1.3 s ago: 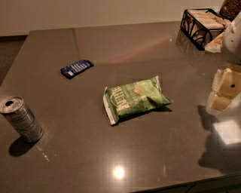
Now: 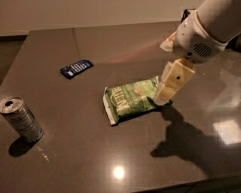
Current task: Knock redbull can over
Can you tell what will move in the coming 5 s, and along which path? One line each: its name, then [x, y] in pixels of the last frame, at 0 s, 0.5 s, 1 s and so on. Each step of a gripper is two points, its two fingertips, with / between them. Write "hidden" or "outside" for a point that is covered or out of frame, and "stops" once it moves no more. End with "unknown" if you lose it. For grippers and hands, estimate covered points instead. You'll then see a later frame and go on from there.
silver and blue Red Bull can: [22, 119] [22, 119] [22, 119] [22, 119] [22, 119] [22, 119] [21, 119] [21, 118] [30, 110] [46, 102] [62, 103]
robot gripper with yellow fingers: [159, 103]/[161, 46] [115, 110]/[121, 50] [67, 130]/[75, 63] [40, 141]/[50, 76] [26, 145]/[37, 82] [19, 143]/[30, 86] [13, 135]/[22, 91] [7, 127]/[14, 97] [17, 116]/[22, 93] [35, 108]/[38, 89] [52, 113]/[53, 93]

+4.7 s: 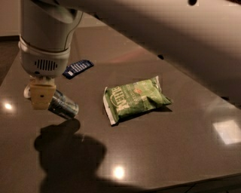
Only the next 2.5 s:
silver and blue Red Bull can: [52, 101] [65, 105] [72, 112] [74, 112] [77, 113] [78, 113]
robot gripper with yellow fingers: [40, 109]/[43, 90] [55, 116]/[55, 96] [64, 125]/[61, 103] [65, 128]/[61, 105] [67, 131]/[62, 106] [68, 133]/[63, 107]

